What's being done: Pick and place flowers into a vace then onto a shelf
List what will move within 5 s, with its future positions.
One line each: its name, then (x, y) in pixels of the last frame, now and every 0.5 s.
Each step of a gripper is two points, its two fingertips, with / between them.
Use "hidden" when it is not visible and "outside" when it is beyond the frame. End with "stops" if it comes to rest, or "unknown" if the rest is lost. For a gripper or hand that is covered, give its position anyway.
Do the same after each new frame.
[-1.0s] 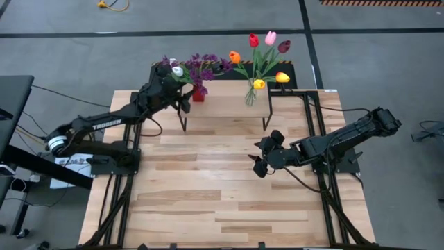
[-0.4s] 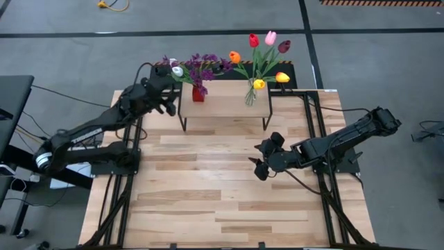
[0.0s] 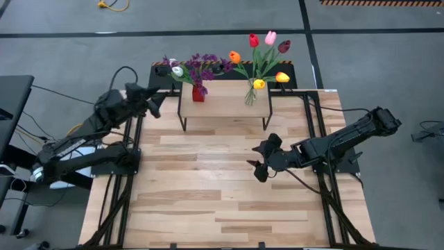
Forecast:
robot's left gripper: (161, 86)/(168, 92) (153, 102)/(152, 114) (171, 139)/(168, 153) (158, 157)/(150, 170) (167, 159)/(160, 171) (170, 156)/(165, 167) (173, 159)/(169, 170) (176, 166)/(173, 177) stops
robot's right gripper: (247, 160)/(252, 149) (244, 169)/(245, 156) (264, 161)/(261, 146) (281, 162)/(278, 149) (287, 163)/(282, 152) (283, 163)/(281, 152) stops

